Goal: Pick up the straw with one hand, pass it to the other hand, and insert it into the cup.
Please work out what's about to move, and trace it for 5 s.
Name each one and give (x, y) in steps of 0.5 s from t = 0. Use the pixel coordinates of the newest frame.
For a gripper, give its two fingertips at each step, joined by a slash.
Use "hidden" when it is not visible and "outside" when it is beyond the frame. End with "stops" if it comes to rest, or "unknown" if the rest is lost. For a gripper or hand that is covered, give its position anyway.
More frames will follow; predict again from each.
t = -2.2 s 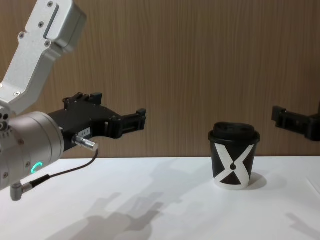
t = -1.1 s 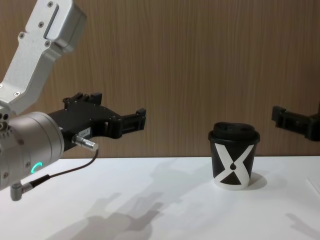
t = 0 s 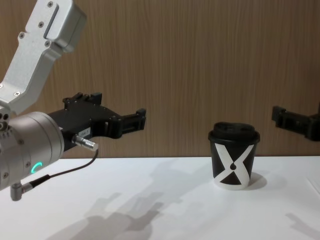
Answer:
right gripper: (275, 113)/(319, 104) (274, 115)/(319, 107) (275, 129)/(319, 123) (286, 145)/(319, 139) (298, 154)/(319, 149) outside outside outside outside outside outside

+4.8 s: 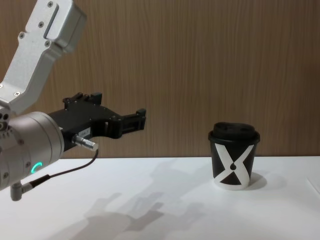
white straw: (314, 186) (314, 186) (314, 186) (314, 186) hidden (310, 190) (310, 190) (308, 190) (306, 177) (303, 153) (300, 125)

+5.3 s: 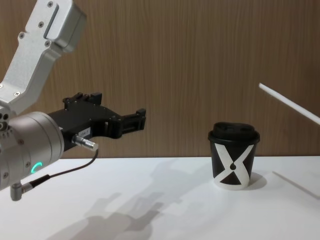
white straw: (298, 109) (274, 85) (251, 63) (235, 54) (231, 51) (227, 49) stops
left gripper: (98, 97)/(142, 116) (98, 97)/(142, 116) (98, 97)/(142, 116) (99, 97)/(143, 115) (102, 95)/(146, 110) (108, 89)/(152, 101) (123, 71)/(166, 74) (130, 53)/(174, 48) (137, 38)/(180, 27) (147, 34)/(189, 22) (156, 31)/(198, 18)
right gripper: outside outside (296, 87)/(299, 83) (284, 79)/(287, 75) (281, 77)/(284, 73) (278, 75)/(281, 71) stops

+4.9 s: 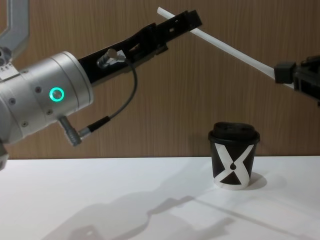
white straw: (227, 49) (227, 49) (227, 49) (227, 49) (227, 49) (227, 49) (226, 51) (225, 52) (225, 52) (212, 67) (206, 68)
left gripper: (154, 31)/(197, 19) (160, 29)/(202, 16) (166, 27)/(208, 14) (171, 25)/(214, 12) (169, 27)/(209, 16) (183, 27)/(201, 23) (186, 29)/(197, 26) (189, 31)/(193, 29) (187, 31)/(192, 30) (187, 31)/(191, 30) (186, 34)/(191, 33)
right gripper: (278, 75)/(281, 71) (278, 75)/(281, 71) (278, 75)/(281, 71) (278, 75)/(281, 71) (278, 75)/(281, 71) (278, 75)/(281, 71) (278, 75)/(281, 71) (278, 74)/(281, 71) (277, 74)/(280, 70) (267, 81)/(281, 65) (259, 88)/(287, 60)

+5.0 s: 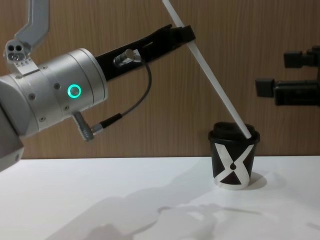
white straw: (206, 68) (202, 66) (207, 56) (215, 50) (222, 51) (230, 52) (235, 58) (238, 62) (239, 65) (241, 72) (243, 85)
left gripper: (186, 34)/(191, 33) (189, 28)/(194, 28) (198, 13)/(203, 12) (209, 6)/(214, 6) (218, 11)/(223, 12) (226, 16)/(232, 17) (232, 24)/(237, 24) (235, 29)/(240, 30) (236, 34)/(241, 35) (237, 41)/(243, 42) (235, 45)/(248, 46)

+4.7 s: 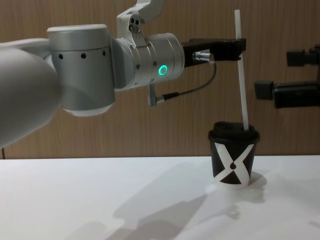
white straw: (242, 74) (244, 92) (247, 110) (250, 127) stops
left gripper: (238, 44)/(243, 44) (234, 45)/(251, 46) (229, 46)/(258, 48) (225, 47)/(265, 50) (218, 53)/(259, 56) (209, 61)/(250, 64) (197, 79)/(238, 82) (194, 85)/(234, 89) (195, 89)/(235, 93) (196, 91)/(237, 95) (196, 92)/(237, 96)
right gripper: (258, 90)/(290, 58) (258, 90)/(290, 58) (258, 90)/(290, 58) (258, 90)/(290, 58) (254, 73)/(289, 49) (250, 52)/(287, 37) (244, 18)/(282, 15) (235, 14)/(278, 8) (221, 23)/(266, 11) (214, 25)/(261, 11) (213, 25)/(260, 12)

